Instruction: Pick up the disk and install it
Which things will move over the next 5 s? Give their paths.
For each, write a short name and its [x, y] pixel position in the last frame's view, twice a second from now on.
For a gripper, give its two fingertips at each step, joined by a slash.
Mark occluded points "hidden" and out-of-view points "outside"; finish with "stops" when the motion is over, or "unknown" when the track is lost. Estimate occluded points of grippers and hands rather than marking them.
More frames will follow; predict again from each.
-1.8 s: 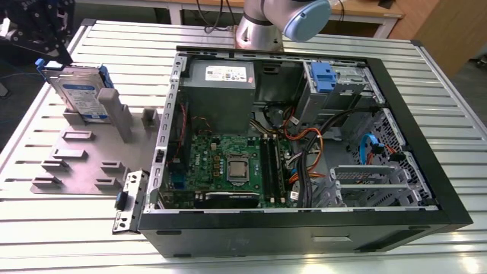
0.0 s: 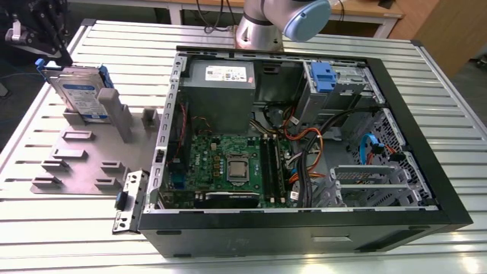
black robot gripper: [67, 65]/[68, 62] [70, 66]/[71, 64] [71, 67]/[73, 65] [71, 66]/[73, 64] [71, 66]/[73, 64] [70, 66]/[73, 63] [69, 67]/[74, 60] [67, 68]/[75, 58] [65, 70]/[76, 56] [64, 72]/[78, 55] [66, 75]/[80, 58]

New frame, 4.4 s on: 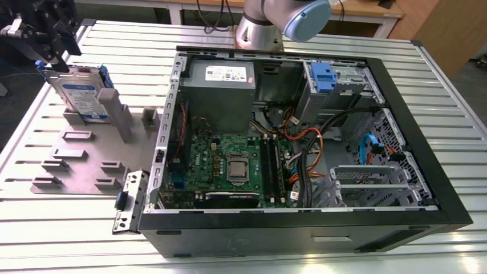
black robot gripper: [64, 72]/[78, 55] [66, 74]/[79, 58] [68, 77]/[81, 61] [70, 81]/[83, 65] [71, 82]/[84, 66] [73, 83]/[85, 67] [74, 84]/[86, 68] stops

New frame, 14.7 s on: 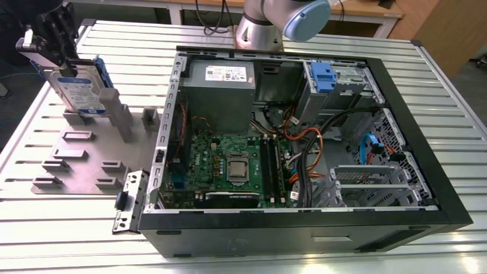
hard disk in blue caddy: [77, 86] [76, 85] [76, 84] [75, 83] [75, 82] [75, 82] [75, 81] [75, 81] [74, 80] [72, 77] [69, 71]
black robot gripper: [70, 76]/[76, 68] [70, 75]/[76, 68] [69, 74]/[75, 67] [68, 73]/[74, 65] [68, 72]/[74, 65] [68, 72]/[74, 65] [67, 71]/[73, 64] [67, 71]/[73, 63] [67, 70]/[73, 63] [64, 67]/[71, 60] [60, 60]/[66, 52]

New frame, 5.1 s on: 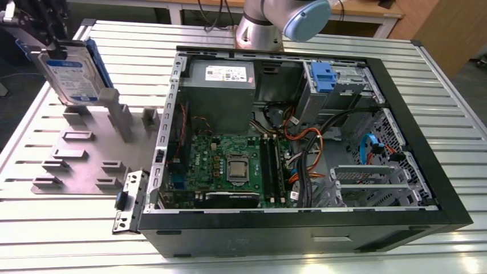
hard disk in blue caddy: [68, 70] [64, 62] [59, 54] [56, 47] [50, 39] [45, 28] [43, 23] [42, 21] [41, 20] [40, 18] [37, 14]
black robot gripper: [59, 59]/[65, 51] [53, 49]/[60, 41] [48, 39]/[55, 32] [42, 31]/[49, 23] [36, 21]/[43, 14] [29, 9]/[36, 4] [25, 3]/[32, 0] [24, 1]/[30, 0] outside outside outside

